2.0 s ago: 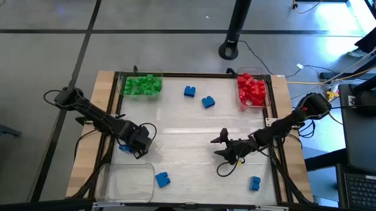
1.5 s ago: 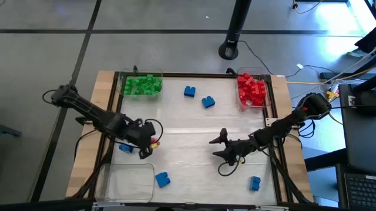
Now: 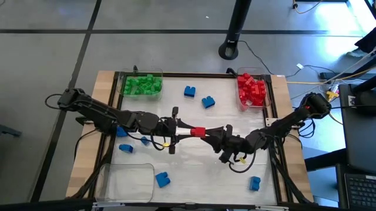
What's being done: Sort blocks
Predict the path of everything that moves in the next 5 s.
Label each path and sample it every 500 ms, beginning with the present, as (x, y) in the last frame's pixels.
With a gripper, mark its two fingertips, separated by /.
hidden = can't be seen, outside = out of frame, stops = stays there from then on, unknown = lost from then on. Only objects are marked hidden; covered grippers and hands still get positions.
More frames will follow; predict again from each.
red block: (198, 132) (198, 133) (198, 135) (203, 122) (208, 109) (225, 79) hidden hidden hidden hidden (250, 84)
robot's left gripper: (195, 129)/(195, 134) (191, 127)/(191, 132) (195, 131)/(195, 136) (196, 131)/(195, 136) (187, 105)/(188, 115) (184, 95)/(185, 103) (182, 99)/(184, 108) stops
robot's right gripper: (200, 137)/(203, 131) (201, 135)/(204, 129) (198, 139)/(200, 133) (198, 136)/(199, 133) (204, 119)/(206, 116) (227, 78)/(227, 75) (241, 78)/(242, 73) (247, 82)/(249, 77) (246, 83)/(251, 73) (218, 98)/(219, 86) (217, 106)/(215, 96)

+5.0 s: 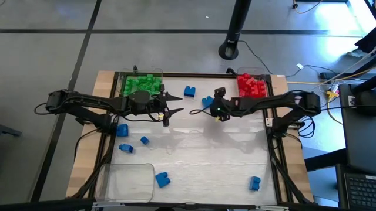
blue block: (208, 102) (208, 102) (207, 101) (205, 104) (203, 108) (201, 110) (200, 111) (199, 111) (195, 116) (179, 136) (163, 157)
robot's left gripper: (182, 99)/(183, 108) (182, 99)/(183, 108) (182, 99)/(183, 108) (182, 99)/(183, 108) (182, 102)/(183, 110) (189, 109)/(189, 118) (196, 111)/(196, 119) (198, 108)/(198, 116) (198, 110)/(198, 115) (195, 119)/(195, 124) (177, 147)/(176, 153)
robot's right gripper: (217, 106)/(215, 96) (213, 105)/(212, 96) (212, 101)/(211, 96) (210, 101)/(210, 100) (209, 103)/(209, 103) (205, 108)/(205, 108) (204, 108)/(204, 108) (202, 109)/(202, 109) (201, 108)/(201, 108) (217, 120)/(216, 112) (218, 137)/(216, 130)

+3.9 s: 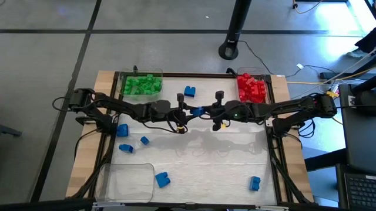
blue block: (198, 111) (182, 132) (166, 153) (152, 171) (147, 176) (142, 182) (139, 185) stops
robot's left gripper: (198, 110)/(198, 115) (197, 115)/(197, 120) (182, 142)/(181, 148) (150, 170)/(151, 175) (139, 175)/(142, 181) (140, 167)/(144, 174) (144, 134)/(150, 140) (142, 134)/(148, 140) (144, 137)/(149, 142) (144, 137)/(147, 141) (147, 139)/(149, 142)
robot's right gripper: (202, 108)/(202, 108) (213, 117)/(213, 110) (218, 134)/(217, 127) (216, 140)/(215, 133) stops

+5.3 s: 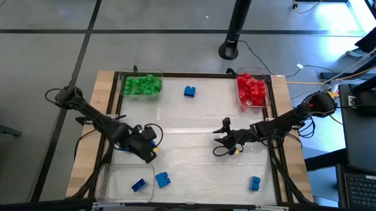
small blue block: (152, 144) (143, 166) (139, 173) (141, 175) (140, 176) (140, 176) (140, 176) (140, 176) (140, 176) (140, 176) hidden
robot's left gripper: (153, 142)/(155, 147) (145, 163)/(147, 168) (139, 168)/(141, 174) (138, 166)/(142, 172) (129, 145)/(132, 153) (126, 142)/(127, 150) (126, 142)/(127, 149) (128, 146)/(129, 151) (127, 145)/(127, 149) (133, 156)/(134, 161) (139, 172)/(141, 178)

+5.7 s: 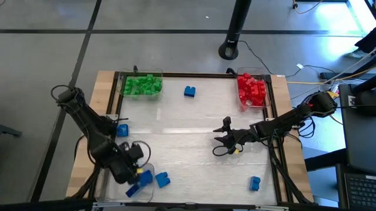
small blue block: hidden (132, 181) (132, 181) (132, 181) (132, 181) (132, 181) (132, 181) (132, 181) (131, 181) (126, 181) (121, 182)
blue block: (122, 131) (122, 131) hidden hidden hidden hidden hidden hidden hidden hidden (146, 187)
robot's left gripper: (138, 163)/(141, 169) (130, 128)/(135, 132) (121, 130)/(127, 133) (123, 131)/(129, 133) (122, 131)/(128, 133) (120, 130)/(125, 133) (122, 130)/(122, 130) (133, 136)/(133, 136) (142, 157)/(142, 157) (134, 174)/(135, 175) (139, 164)/(141, 169)

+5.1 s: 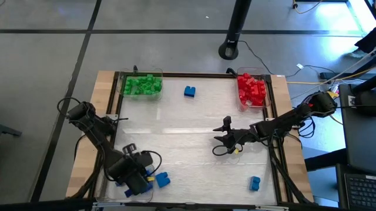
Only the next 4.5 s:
blue block: (190, 91) (190, 91) (190, 91) (190, 91) (190, 91) (190, 91) (189, 89) (188, 92) (183, 104) (176, 129)
robot's left gripper: (142, 161)/(144, 167) (167, 139)/(169, 146) (179, 137)/(179, 144) (184, 122)/(184, 129) (178, 116)/(178, 122) (179, 115)/(179, 122) (179, 115)/(179, 122) (179, 115)/(179, 122) (178, 115)/(178, 122) (170, 114)/(171, 121)
robot's right gripper: (214, 137)/(213, 131) (213, 135)/(212, 129) (206, 125)/(206, 118) (195, 105)/(195, 99) (191, 100)/(191, 94) (192, 95)/(193, 90) (194, 90)/(194, 89) (194, 90)/(194, 90) (188, 98)/(188, 98) (181, 123)/(181, 123)

